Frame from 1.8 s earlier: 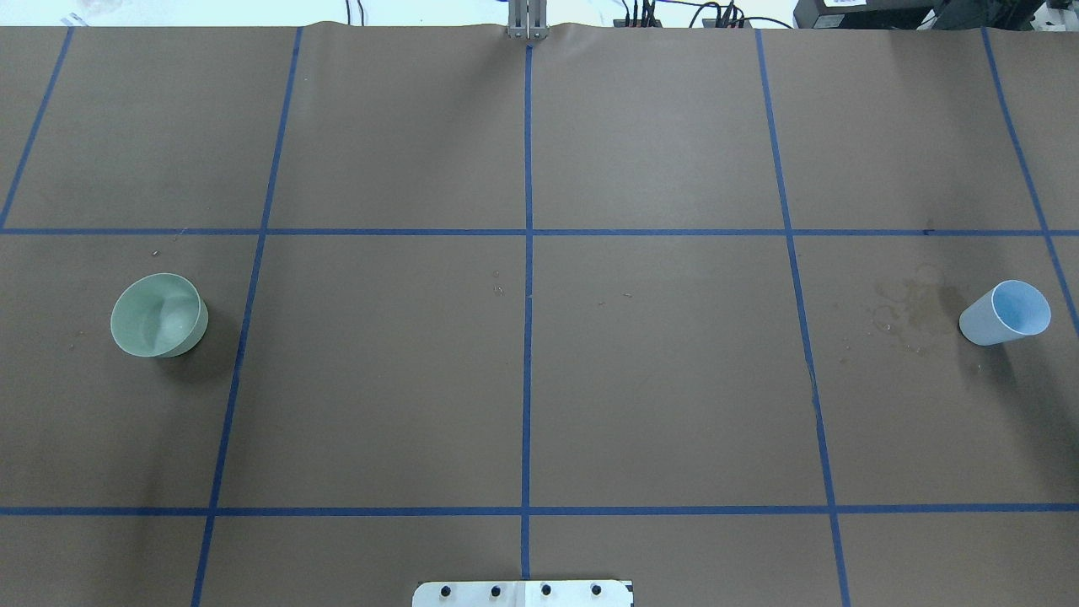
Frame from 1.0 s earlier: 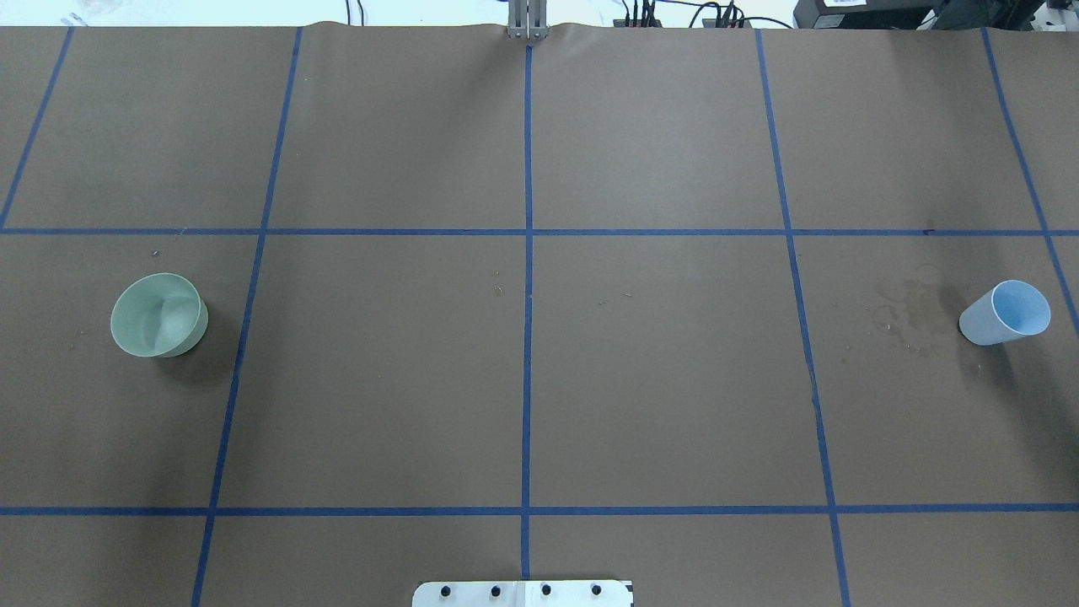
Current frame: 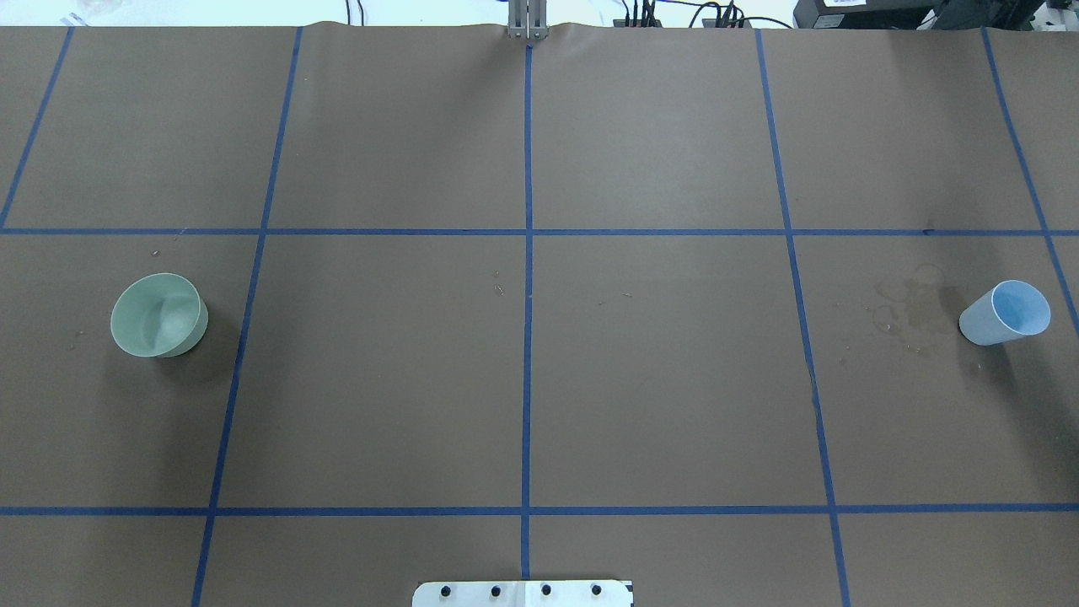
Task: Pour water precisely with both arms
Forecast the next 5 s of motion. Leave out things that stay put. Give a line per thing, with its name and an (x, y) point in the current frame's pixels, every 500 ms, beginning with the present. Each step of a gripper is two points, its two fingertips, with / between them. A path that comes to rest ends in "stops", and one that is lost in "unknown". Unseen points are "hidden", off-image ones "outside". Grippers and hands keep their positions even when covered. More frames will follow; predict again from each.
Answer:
pale green bowl: (159, 315) (159, 315) (159, 315) (159, 315) (161, 315) (182, 307) (270, 253) (365, 229) (468, 239) (541, 248) (535, 254)
robot's left gripper: outside (8, 275)/(65, 272) (61, 315)/(119, 312) (91, 312)/(148, 310) (115, 314)/(142, 313) (138, 314)/(139, 314) (193, 268)/(194, 267) (380, 234)/(382, 234) (491, 257)/(493, 256) stops

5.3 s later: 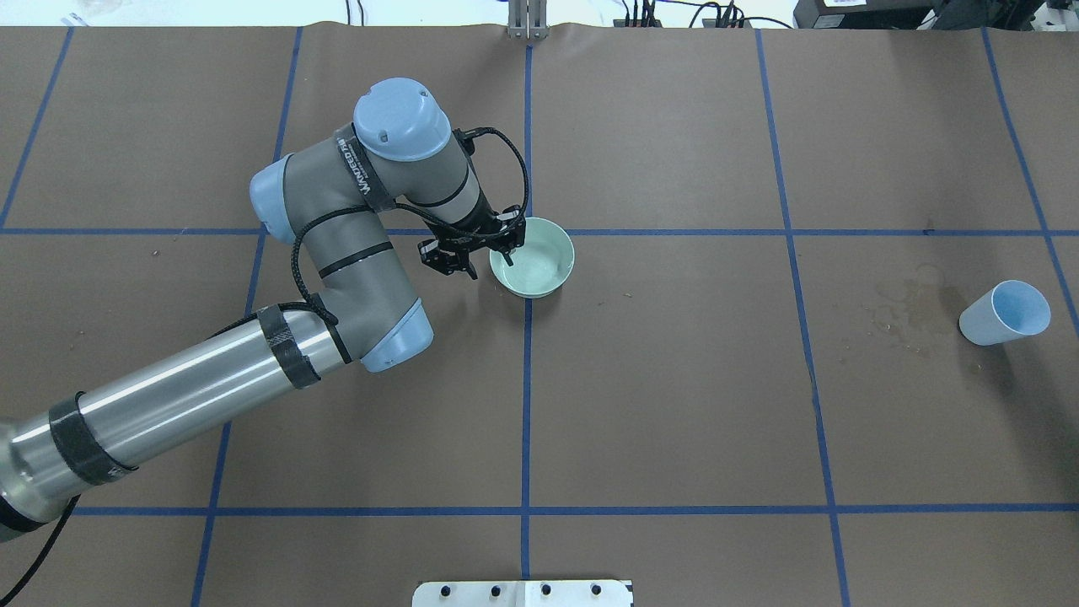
robot's left gripper: (481, 269)/(502, 261) (466, 257)/(520, 237) (452, 218)/(516, 190) (443, 218)/(507, 188) (430, 221)/(492, 193) (428, 225)/(490, 197) (429, 230)/(492, 203) (430, 231)/(493, 204) (429, 234)/(491, 207) (424, 241)/(485, 215) (428, 251)/(490, 225)
robot's right gripper: outside outside outside outside outside outside (1028, 300)/outside (1006, 314)/outside (981, 327)/(1057, 355) (970, 330)/(1042, 360) (964, 319)/(1032, 349)

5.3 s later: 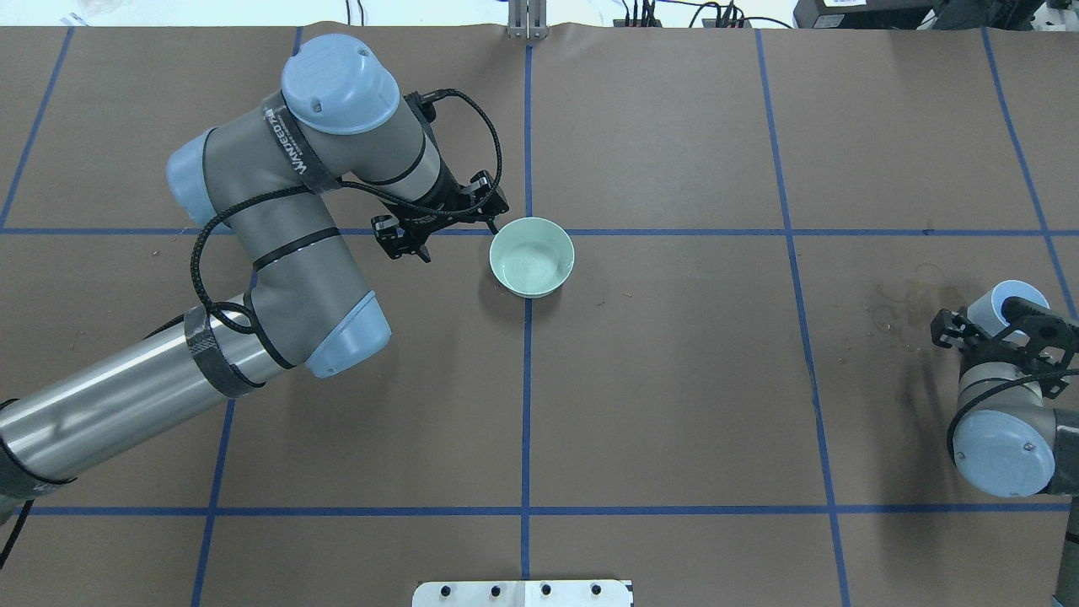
light blue cup: (1005, 314) (1005, 314) (1005, 314) (1005, 314) (1005, 314) (1005, 314) (1007, 312) (1008, 309) (1008, 304) (1008, 257) (1008, 200)
robot's left gripper: (429, 252)/(490, 227) (433, 261)/(494, 236) (438, 268)/(499, 244) (440, 270)/(501, 246) stops
robot's right gripper: (963, 315)/(1031, 345) (965, 315)/(1033, 345) (967, 314)/(1035, 343) (958, 312)/(1025, 341) (964, 310)/(1031, 338) (971, 308)/(1039, 337) (975, 307)/(1042, 336) (976, 306)/(1043, 335) (979, 304)/(1029, 325) (981, 260)/(1035, 279) (970, 192)/(1031, 201)

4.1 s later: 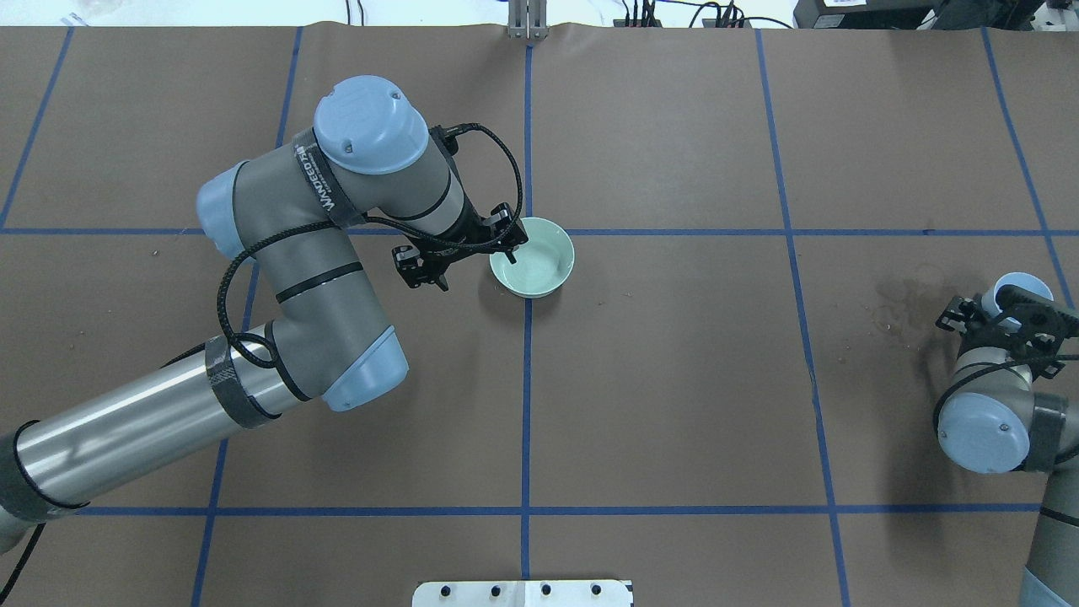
light blue cup: (1008, 303) (1008, 247) (1008, 190) (904, 144) (758, 136) (647, 157) (590, 198) (592, 247) (591, 264) (580, 271) (570, 278)
robot's left gripper: (446, 280)/(508, 256) (447, 280)/(508, 256) (443, 267)/(506, 244) (395, 236)/(459, 219) (356, 212)/(421, 198) (314, 199)/(379, 190) (283, 191)/(348, 187) (247, 171)/(313, 171) (218, 165)/(284, 168) (208, 170)/(274, 174) (207, 171)/(273, 174)
robot's right gripper: (978, 301)/(1028, 323) (984, 246)/(1039, 263) (962, 189)/(1022, 196) (868, 157)/(924, 148) (719, 155)/(766, 138) (620, 187)/(662, 160) (569, 226)/(607, 198) (574, 272)/(611, 244) (577, 287)/(612, 255) (560, 292)/(594, 261) (557, 304)/(592, 274)

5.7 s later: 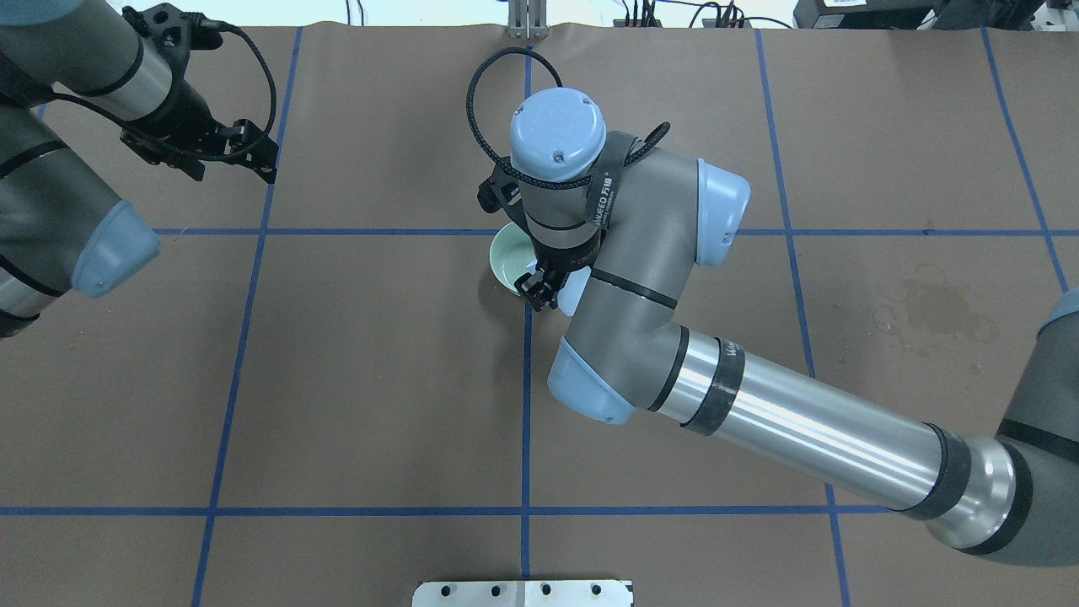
light blue cup: (561, 280) hidden hidden hidden hidden hidden (604, 231) (713, 184) (830, 144) (985, 175) (985, 235)
robot's right gripper: (552, 303)/(587, 271) (552, 300)/(587, 267) (551, 293)/(587, 260) (558, 292)/(594, 258) (550, 286)/(585, 253) (547, 278)/(585, 249) (586, 248)/(631, 224) (670, 191)/(721, 178) (794, 153)/(848, 160) (960, 178)/(1018, 195) (944, 233)/(996, 256)

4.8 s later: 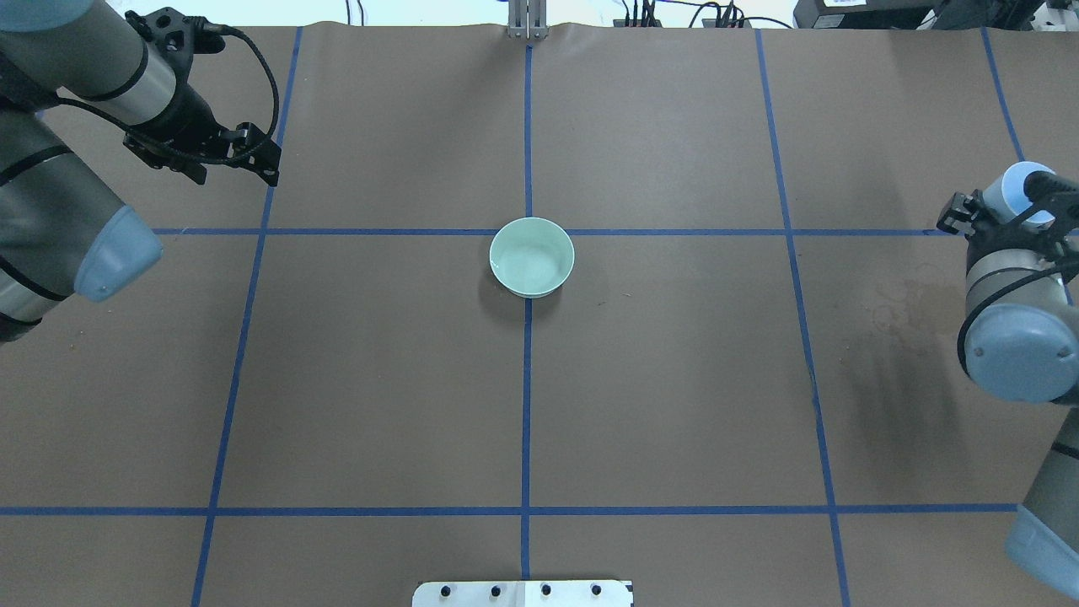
light blue cup: (1015, 197) (952, 278) (925, 302) (902, 320) (890, 331) stops
robot's left gripper: (206, 177)/(272, 179) (200, 181)/(266, 184) (197, 185)/(264, 187) (197, 185)/(263, 188) (197, 186)/(263, 189) (197, 186)/(264, 189) (197, 186)/(264, 189) (197, 186)/(264, 189) (198, 186)/(264, 188) (205, 186)/(271, 188) (308, 205)/(374, 198)
robot's right gripper: (974, 199)/(1028, 222) (913, 274)/(963, 297) (873, 319)/(921, 342) (856, 325)/(902, 347) (859, 325)/(905, 347) (854, 324)/(915, 353) (852, 324)/(915, 353) (854, 330)/(921, 359) (848, 342)/(917, 371) (853, 328)/(936, 357) (888, 293)/(987, 304)

